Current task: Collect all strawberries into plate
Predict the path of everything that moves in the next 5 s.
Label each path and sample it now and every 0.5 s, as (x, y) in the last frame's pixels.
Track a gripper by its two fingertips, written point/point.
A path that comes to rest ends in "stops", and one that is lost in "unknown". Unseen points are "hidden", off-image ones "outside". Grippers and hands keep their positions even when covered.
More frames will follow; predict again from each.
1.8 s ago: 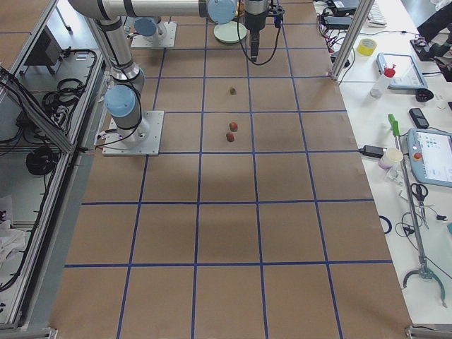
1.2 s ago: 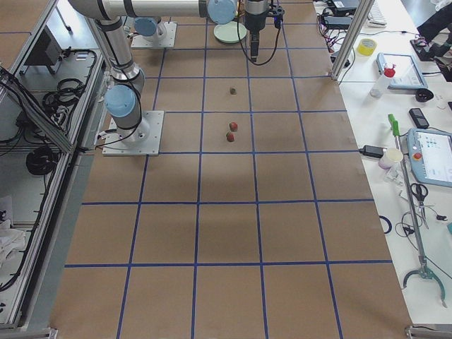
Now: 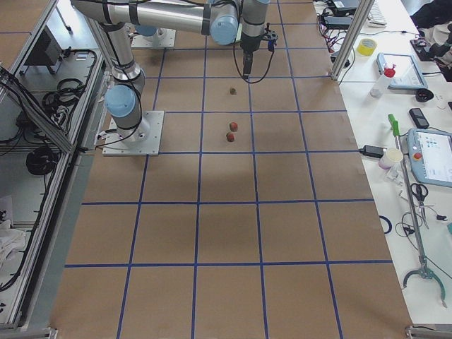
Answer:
red strawberry: (233, 126) (233, 126) (233, 126) (233, 126) (235, 125) (236, 123) (239, 111) (243, 88) (237, 71) (234, 63) (233, 64)
robot's right gripper: (245, 65)/(245, 79) (240, 96)/(239, 110) (235, 114)/(233, 127) (234, 118)/(233, 130) (234, 122)/(233, 128) (236, 121)/(236, 126) (240, 112)/(240, 117) (244, 83)/(243, 88) (241, 61)/(240, 65) (234, 59)/(232, 65) (236, 57)/(233, 69)

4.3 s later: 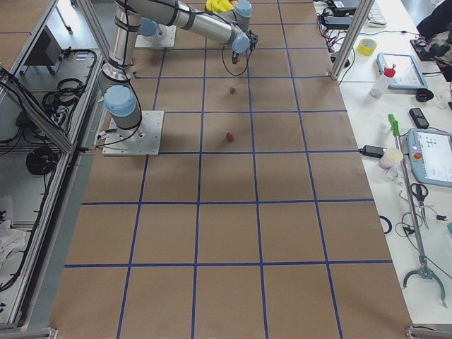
small dark strawberry: (232, 90) (232, 90) (232, 90) (232, 90) (232, 89) (232, 81) (231, 73) (232, 71) hidden hidden hidden
robot's right gripper: (236, 59)/(235, 63) (234, 57)/(231, 66) (237, 69)/(235, 80) (237, 82)/(234, 94) (232, 85)/(230, 93) (233, 78)/(232, 82) (229, 65)/(228, 70) (233, 60)/(231, 72) (248, 74)/(244, 87) (245, 102)/(242, 115) (231, 123)/(228, 135)

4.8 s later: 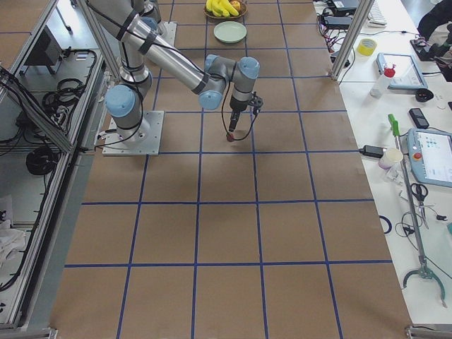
red strawberry: (230, 136) (230, 136) (230, 136) (232, 128) (234, 117) hidden hidden hidden hidden (218, 58) (218, 58)
robot's left gripper: outside outside outside outside outside outside outside outside outside outside outside/(236, 4)
robot's right gripper: (235, 119)/(231, 130) (230, 129)/(227, 139) (231, 132)/(228, 141) (231, 132)/(229, 136) (236, 100)/(236, 104) (230, 67)/(228, 71) (222, 58)/(221, 63) (222, 59)/(220, 65) (225, 53)/(222, 65) (235, 51)/(231, 64) (248, 36)/(244, 48)

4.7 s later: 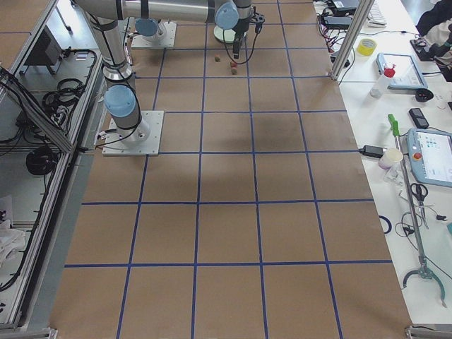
red strawberry: (218, 58) (218, 58) (218, 58) (218, 58) (218, 58) (218, 58) (219, 56) (227, 47) (234, 38) (239, 32) hidden
robot's left gripper: outside outside/(236, 10) (232, 19)/(233, 29) (224, 37)/(224, 46) (220, 46)/(220, 55) (219, 52)/(219, 60) (219, 53)/(218, 61) (220, 56)/(219, 60) (229, 49)/(229, 53) (242, 22)/(242, 26) (238, 17)/(238, 21)
robot's right gripper: (241, 45)/(237, 58) (251, 33)/(248, 46) (252, 35)/(250, 49) (248, 36)/(248, 49) (248, 36)/(248, 50) (252, 36)/(252, 49) stops

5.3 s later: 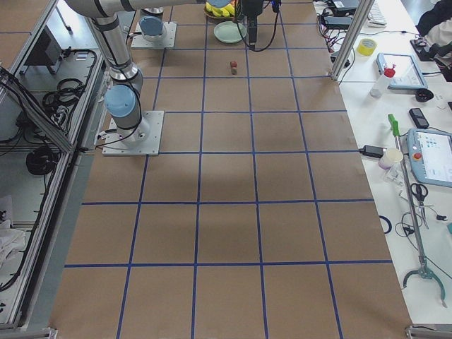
robot's left gripper: (236, 19)/(236, 23) (235, 19)/(236, 25) (242, 10)/(244, 20) (246, 16)/(248, 25) (246, 33)/(247, 43) (239, 49)/(239, 57) (235, 56)/(236, 62) (234, 59)/(235, 64) (232, 60)/(233, 65) (232, 62)/(233, 65) (242, 49)/(242, 52)

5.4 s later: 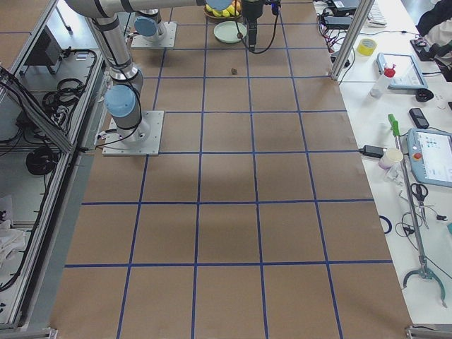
red strawberry: hidden (234, 23) (235, 30) (235, 33) (235, 33) (235, 33) hidden hidden hidden hidden (235, 33)
robot's left gripper: (246, 21)/(246, 25) (234, 20)/(234, 24) (235, 18)/(236, 27) (246, 16)/(248, 26) (248, 36)/(250, 45) (242, 53)/(245, 62) (236, 62)/(240, 70) (234, 66)/(237, 73) (234, 70)/(236, 73) (239, 63)/(241, 66) (248, 30)/(249, 34)

